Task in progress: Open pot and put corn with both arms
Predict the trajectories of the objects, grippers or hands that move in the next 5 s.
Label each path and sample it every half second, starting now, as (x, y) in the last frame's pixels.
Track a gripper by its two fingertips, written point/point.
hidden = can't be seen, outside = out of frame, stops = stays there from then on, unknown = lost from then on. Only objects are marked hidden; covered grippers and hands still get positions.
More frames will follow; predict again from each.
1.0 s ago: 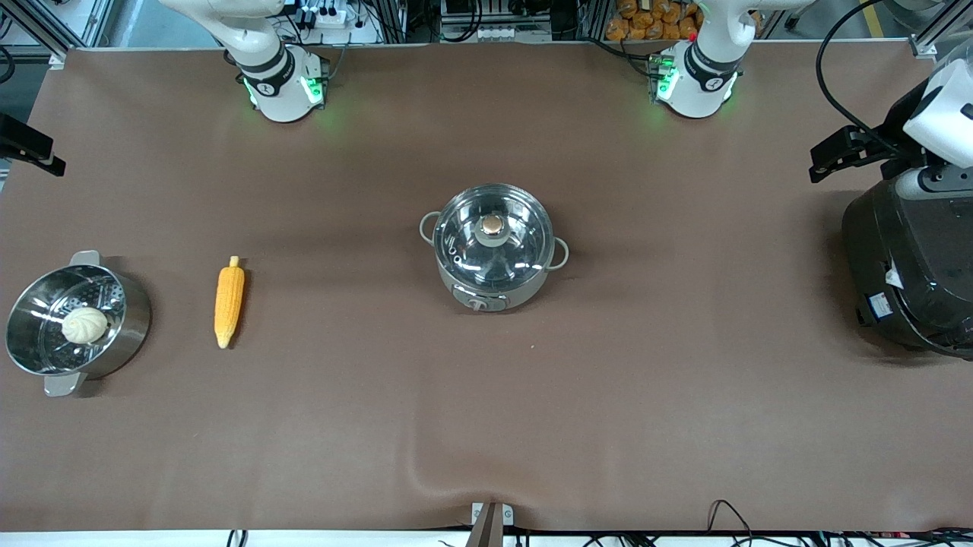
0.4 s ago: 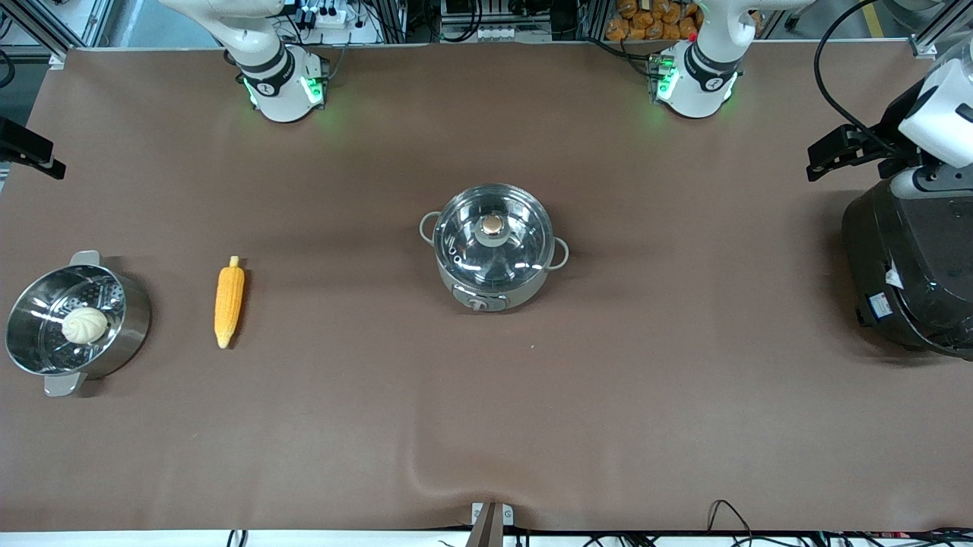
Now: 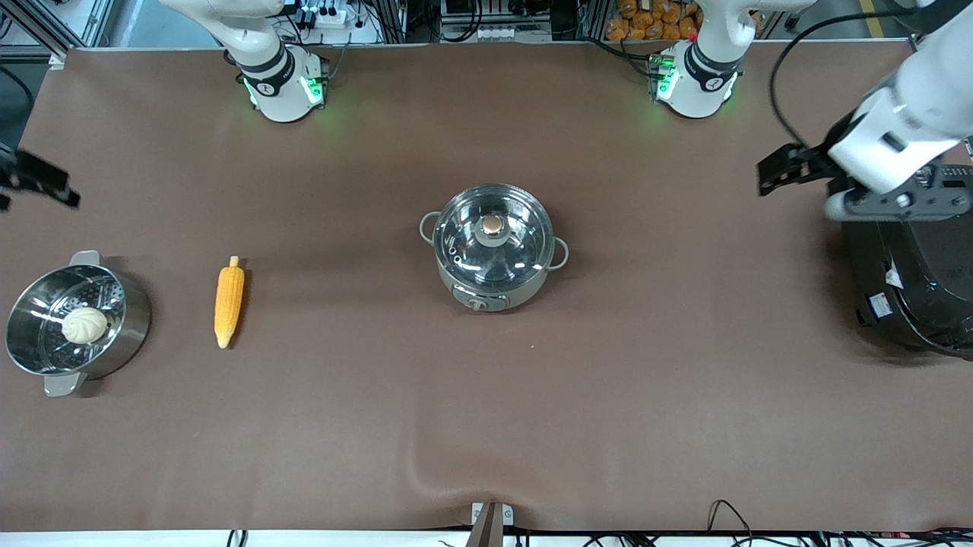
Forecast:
yellow corn cob: (230, 302) (230, 302) (230, 302) (230, 302) (229, 303) (228, 302) (227, 294) (227, 285) (278, 275) (356, 264) (436, 248)
glass pot lid with knob: (493, 236) (493, 236) (493, 236) (493, 236) (493, 236) (493, 236) (493, 236) (494, 236) (551, 246) (637, 262) (721, 282)
robot's left gripper: (764, 190)/(827, 190) (619, 227)/(677, 221) (502, 237)/(549, 225) (478, 235)/(521, 222) (479, 235)/(518, 222) (481, 235)/(513, 224) (479, 231)/(508, 221) (480, 230)/(502, 223) (482, 227)/(505, 219) (568, 227)/(596, 219) (726, 276)/(753, 272)
robot's right gripper: (11, 203)/(75, 200) (108, 274)/(160, 270) (163, 277)/(208, 273) (194, 294)/(235, 290) (208, 297)/(246, 294) (215, 300)/(234, 298) (180, 278)/(196, 275) (210, 273)/(227, 271) (249, 272)/(267, 273) (323, 268)/(341, 268) (432, 240)/(449, 240)

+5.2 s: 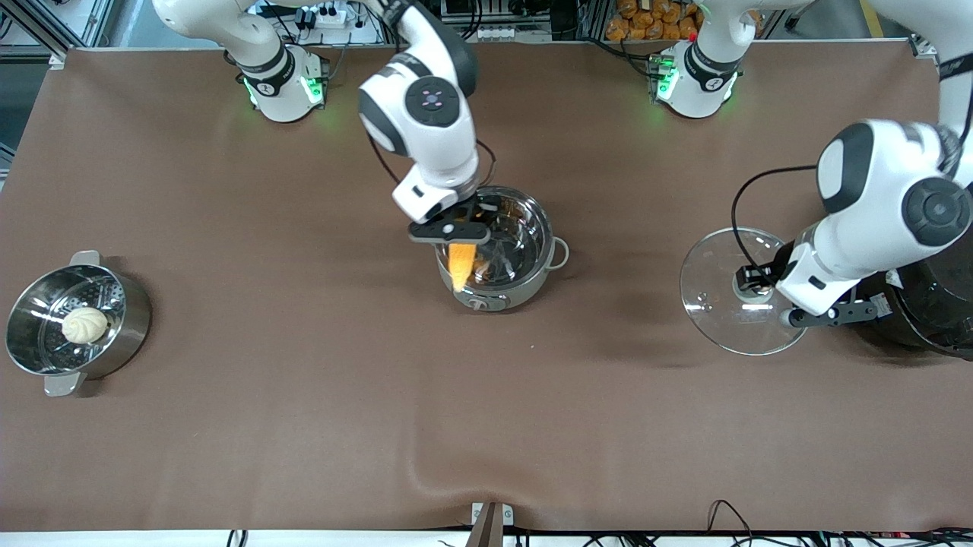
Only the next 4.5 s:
yellow corn cob: (464, 240) (491, 240) stops
glass pot lid with knob: (746, 292) (710, 286) (701, 286) stops
robot's left gripper: (742, 287)/(767, 284) (706, 281)/(728, 279) (698, 280)/(719, 278) (707, 293)/(748, 289) (774, 281)/(828, 275) (812, 234)/(874, 226) (816, 211)/(880, 204) (811, 195)/(875, 188) (807, 191)/(871, 185) (802, 189)/(866, 184)
robot's right gripper: (456, 234)/(472, 234) (484, 233)/(501, 234) (454, 240)/(499, 247) (319, 217)/(368, 237) (166, 234)/(224, 243) (56, 200)/(119, 206) (23, 189)/(88, 193) (27, 193)/(92, 196) (33, 197)/(98, 196) (33, 191)/(98, 189)

